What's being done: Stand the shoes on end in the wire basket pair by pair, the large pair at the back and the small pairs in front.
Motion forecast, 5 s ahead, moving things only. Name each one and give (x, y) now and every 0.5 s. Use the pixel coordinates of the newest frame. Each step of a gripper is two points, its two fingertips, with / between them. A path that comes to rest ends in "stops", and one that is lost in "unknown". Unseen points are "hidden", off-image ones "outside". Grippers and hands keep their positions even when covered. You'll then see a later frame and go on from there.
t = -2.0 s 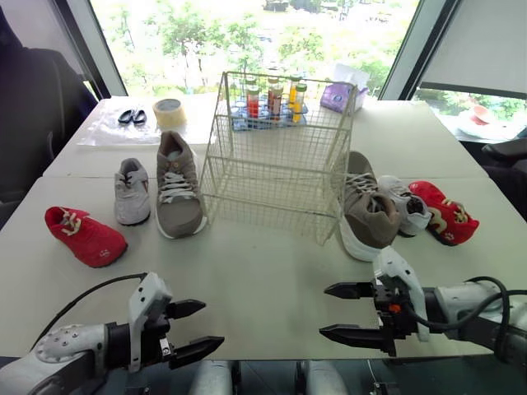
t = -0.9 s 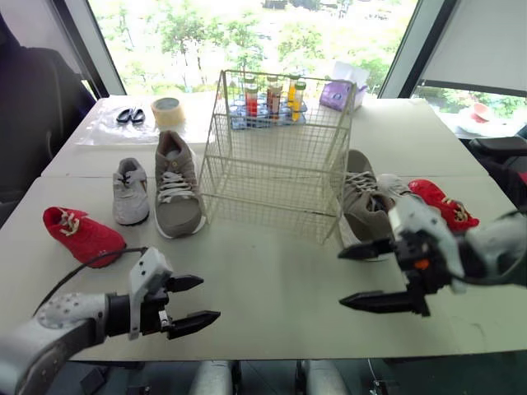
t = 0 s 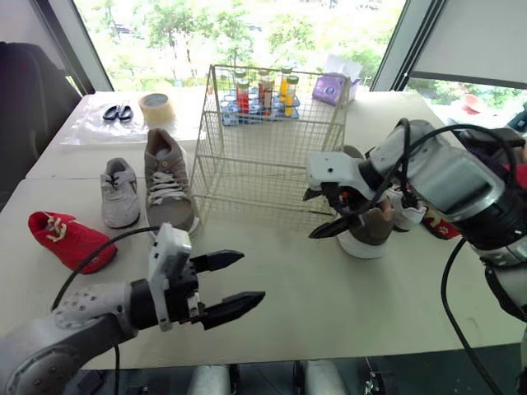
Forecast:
white wire basket: (270, 153) (265, 151) (263, 161) (260, 163) (261, 164) (266, 166) (268, 166) (263, 165) stops
large gray sneaker: (360, 202) (355, 200) (356, 200) (356, 200) (358, 200) (361, 202) (361, 202) (355, 198) (356, 199) (389, 180) (396, 181)
small white shoe: (399, 202) (393, 198) (393, 198) (393, 198) (395, 199) (398, 200) (398, 201) (390, 201) (391, 203) (408, 205) (416, 206)
small red shoe: (438, 208) (431, 205) (431, 205) (431, 205) (433, 206) (436, 207) (436, 208) (429, 206) (429, 208) (446, 211) (454, 212)
left gripper: (245, 255)/(265, 293) (243, 248)/(265, 285) (246, 255)/(267, 295) (250, 261)/(270, 304) (253, 262)/(270, 305) (254, 258)/(269, 298) (252, 265)/(272, 299) (247, 265)/(269, 298) (240, 274)/(258, 308) (234, 280)/(244, 317) (239, 279)/(249, 314)
right gripper: (303, 200)/(309, 237) (308, 206)/(307, 213) (312, 221)/(312, 228) (310, 225)/(309, 233) (303, 201)/(305, 237) (398, 170)/(374, 193) (403, 200)/(369, 210) (381, 208)/(349, 219) (382, 209)/(362, 214) (438, 140)/(416, 141) (448, 144)/(419, 145)

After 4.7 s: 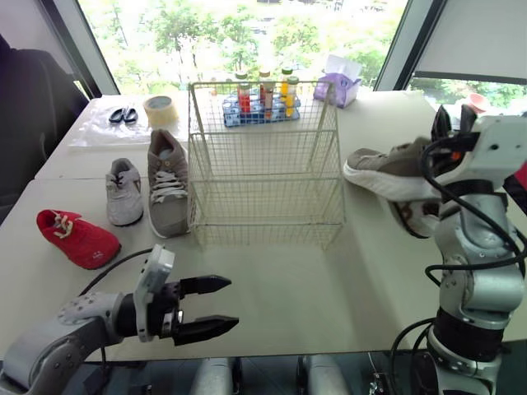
large gray sneaker: (405, 170) (390, 189) (378, 199) (381, 181) (419, 99) (419, 36) (294, 46) (269, 59) (246, 59) (226, 21) (233, 16)
left gripper: (231, 282)/(239, 319) (244, 276)/(256, 311) (253, 271)/(268, 304) (251, 255)/(266, 286) (228, 183)/(240, 204) (195, 113)/(205, 123) (143, 64)/(156, 66) (166, 74)/(179, 73) (172, 70)/(179, 60) (175, 47)/(173, 29) (194, 38)/(193, 18)
right gripper: (465, 105)/(441, 105) (437, 169)/(405, 172) (413, 206)/(380, 209) (408, 182)/(386, 184) (453, 81)/(438, 86) (464, 2)/(454, 12) (358, 8)/(347, 33) (334, 19)/(324, 44) (383, 24)/(373, 43) (436, 8)/(422, 7) (350, 12)/(336, 7)

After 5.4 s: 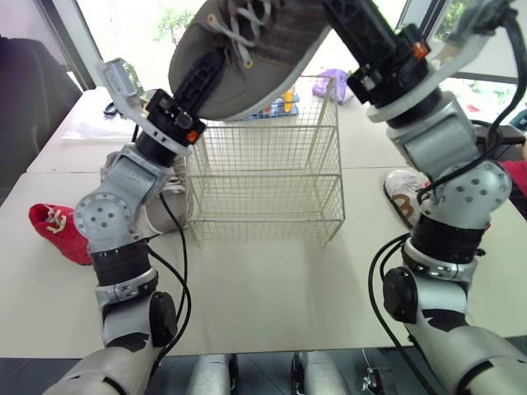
white wire basket: (264, 160) (263, 160) (263, 160) (263, 160) (263, 160) (263, 160) (264, 160) (266, 159) (268, 159) (273, 158) (277, 158)
large gray sneaker: (259, 33) (276, 30) (325, 11) (322, 47) (304, 83) (299, 98) (302, 99) (305, 100) (307, 100) (311, 100) (319, 99)
large gray sneaker: (166, 179) (165, 179) (165, 179) (165, 179) (164, 179) (164, 179) (165, 179) (168, 179) (170, 178) (173, 172) (99, 8)
small white shoe: (416, 202) (416, 201) (415, 202) (416, 202) (415, 201) (414, 201) (416, 202) (418, 203) (420, 204) (422, 206) (427, 208)
small white shoe: (119, 187) (119, 187) (119, 187) (118, 187) (117, 187) (117, 188) (119, 187) (121, 186) (123, 185) (127, 183) (128, 180)
small red shoe: (456, 212) (456, 211) (456, 211) (456, 211) (455, 211) (455, 211) (457, 212) (459, 213) (460, 215) (463, 216) (468, 220)
left gripper: (218, 66)/(222, 49) (217, 77)/(226, 67) (203, 107)/(235, 115) (199, 160)/(233, 167) (202, 165)/(235, 174) (203, 166)/(234, 175) (148, 122)/(165, 128) (130, 116)/(138, 121) (161, 154)/(167, 162) (166, 160)/(170, 164) outside
right gripper: (332, 0)/(317, 0) (338, 0)/(324, 0) (372, 0)/(363, 1) (340, 8)/(331, 15) (328, 45)/(316, 70) (354, 35)/(339, 70) (372, 59)/(363, 106) (355, 121)/(352, 174) (329, 181)/(330, 231) (328, 177)/(326, 226) (388, 132)/(376, 165)

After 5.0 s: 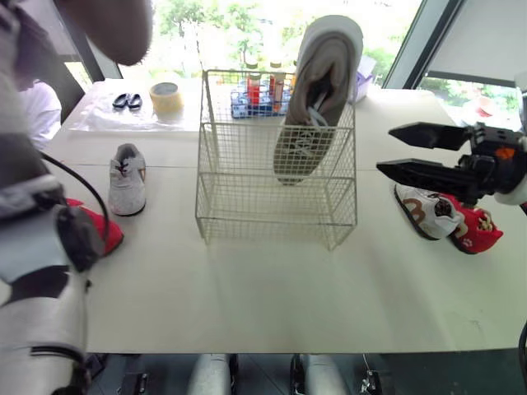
white wire basket: (277, 158) (275, 158) (273, 158) (272, 158) (273, 159) (273, 159) (271, 160) (269, 160) (269, 160) (263, 160) (261, 160)
large gray sneaker: (319, 99) (317, 99) (315, 100) (313, 101) (315, 101) (315, 102) (311, 104) (308, 105) (308, 104) (301, 101) (299, 102)
large gray sneaker: (99, 8) (148, 31) (198, 54) (236, 78) (229, 98) (229, 98) (226, 101) (224, 103) (224, 103) (215, 101) (213, 101)
small white shoe: (427, 208) (425, 207) (423, 206) (422, 205) (422, 206) (422, 206) (420, 204) (418, 203) (428, 186) (461, 122) hidden
small white shoe: (128, 180) (127, 180) (126, 181) (126, 181) (128, 181) (127, 181) (128, 184) (128, 186) (128, 186) (122, 188) (119, 188)
small red shoe: (468, 220) (465, 218) (463, 217) (461, 216) (462, 216) (461, 216) (460, 215) (458, 211) (461, 208) (457, 206) (454, 205)
left gripper: outside outside outside (216, 80)/(237, 80) (192, 88)/(228, 104) (206, 152)/(242, 168) (237, 218)/(271, 244) (252, 239)/(283, 273) (237, 223)/(267, 255) (172, 117)/(200, 138) (120, 0)/(148, 3)
right gripper: (388, 132)/(376, 165) (389, 136)/(377, 166) (390, 140)/(378, 166) (387, 145)/(375, 168) (379, 149)/(366, 170) (432, 130)/(403, 142) (453, 198)/(419, 202) (452, 215)/(419, 217) (440, 188)/(411, 192) (462, 86)/(440, 91) (387, 23)/(369, 32)

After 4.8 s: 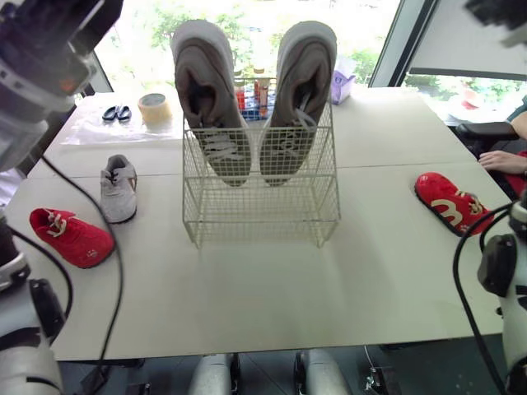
small white shoe: hidden (268, 35) (254, 83) (181, 12) (216, 12) (245, 35) (255, 37) (308, 91) (324, 124) (315, 143) (306, 162)
left gripper: (92, 0)/(125, 0) (161, 0)/(183, 7) (217, 89)/(231, 83) (161, 18)/(163, 2) (202, 21)/(203, 2) (226, 60)/(233, 43) (220, 79)/(239, 72) (221, 150)/(241, 152) (221, 183)/(242, 189) (221, 190)/(241, 199) (221, 198)/(240, 209)
right gripper: (461, 0)/(445, 0) (276, 58)/(255, 81) (284, 62)/(270, 109) (387, 5)/(362, 20) (306, 0)/(288, 0) (293, 0)/(278, 0) (301, 0)/(282, 0) (330, 72)/(320, 78) (341, 101)/(335, 116) (341, 103)/(335, 129) (340, 104)/(334, 141)

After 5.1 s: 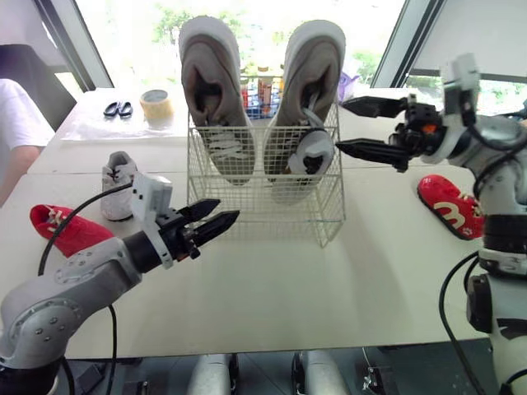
large gray sneaker: (305, 101) (304, 100) (313, 100) (312, 100) (313, 100) (315, 100) (316, 101) (316, 102) (314, 104) stops
large gray sneaker: (217, 99) (216, 98) (225, 97) (224, 97) (225, 97) (227, 96) (229, 97) (230, 98) (230, 102) stops
small white shoe: (119, 187) (119, 186) (125, 184) (122, 173) (118, 118) (114, 64) (161, 88) (208, 112) (229, 145) (228, 158) (237, 170)
left gripper: (221, 200)/(240, 211) (90, 140)/(116, 140) (101, 155)/(115, 160) (119, 165)/(126, 172) (102, 114)/(112, 119) (86, 63)/(99, 66) (137, 92)/(149, 92) (189, 120)/(199, 119) (206, 151)/(219, 151) (194, 173)/(213, 175) (186, 199)/(206, 199)
right gripper: (340, 105)/(334, 144) (366, 57)/(363, 109) (324, 165)/(329, 216) (331, 162)/(331, 210) (345, 161)/(345, 201) (359, 160)/(359, 192) (366, 164)/(363, 193) (372, 169)/(367, 194) (374, 170)/(368, 193) (373, 172)/(366, 194) (371, 177)/(365, 198)

